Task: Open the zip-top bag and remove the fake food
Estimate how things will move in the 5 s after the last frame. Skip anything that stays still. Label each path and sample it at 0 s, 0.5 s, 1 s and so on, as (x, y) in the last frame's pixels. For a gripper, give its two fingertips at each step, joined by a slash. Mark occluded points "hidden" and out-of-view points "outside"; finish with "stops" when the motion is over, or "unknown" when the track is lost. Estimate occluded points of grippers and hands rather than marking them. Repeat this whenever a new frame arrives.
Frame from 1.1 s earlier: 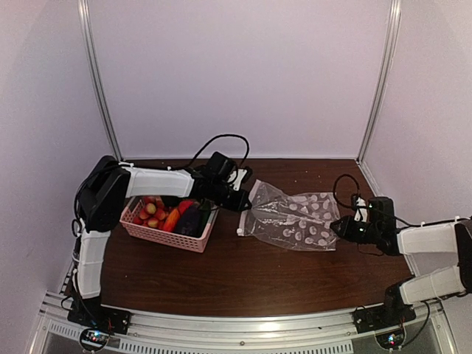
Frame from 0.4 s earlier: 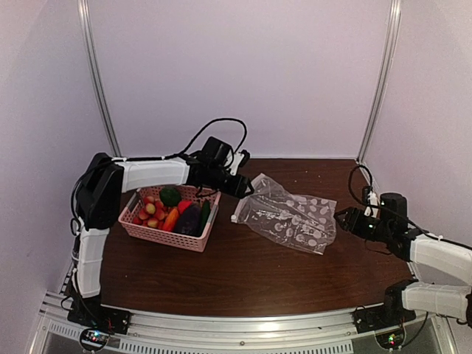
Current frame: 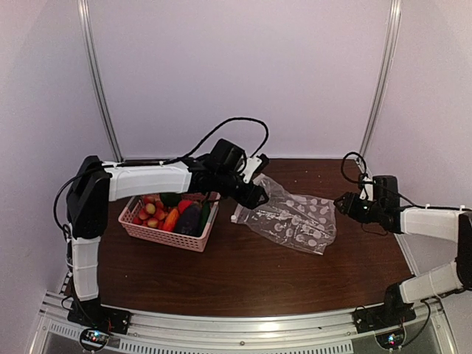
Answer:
clear polka-dot zip-top bag: (285, 216) (284, 215) (282, 214) (280, 213) (279, 212) (277, 212) (280, 215) (279, 225) (282, 229) (279, 232) (277, 232)
robot's left gripper: (254, 191)/(267, 200) (251, 214)/(263, 223) (247, 217)/(259, 225) (242, 214)/(254, 222) (242, 214)/(254, 222) (241, 214)/(253, 222) (236, 213)/(248, 222) (283, 216)/(293, 230) (296, 244)/(303, 259) (300, 257)/(305, 273) (289, 231)/(303, 252)
robot's right gripper: (335, 202)/(346, 208) (330, 201)/(340, 207) (330, 204)/(331, 204) (344, 195)/(347, 199) (325, 189)/(331, 196) (317, 203)/(317, 203) (331, 203)/(331, 203) (327, 218)/(327, 218) (325, 223)/(325, 223) (322, 214)/(322, 214) (323, 174)/(334, 180)

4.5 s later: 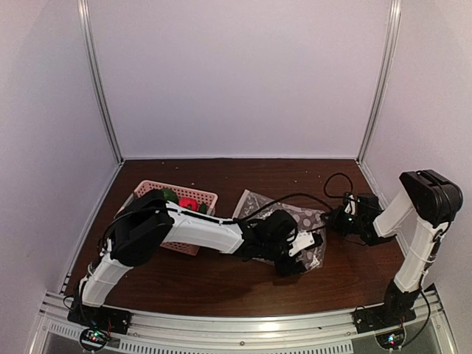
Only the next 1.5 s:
robot's left gripper: (300, 257)/(304, 272) (292, 237)/(305, 259) (215, 171)/(237, 178) (164, 186)/(187, 187)
robot's right gripper: (322, 215)/(322, 215) (323, 177)/(332, 183) (328, 156)/(346, 163) (329, 189)/(345, 192)

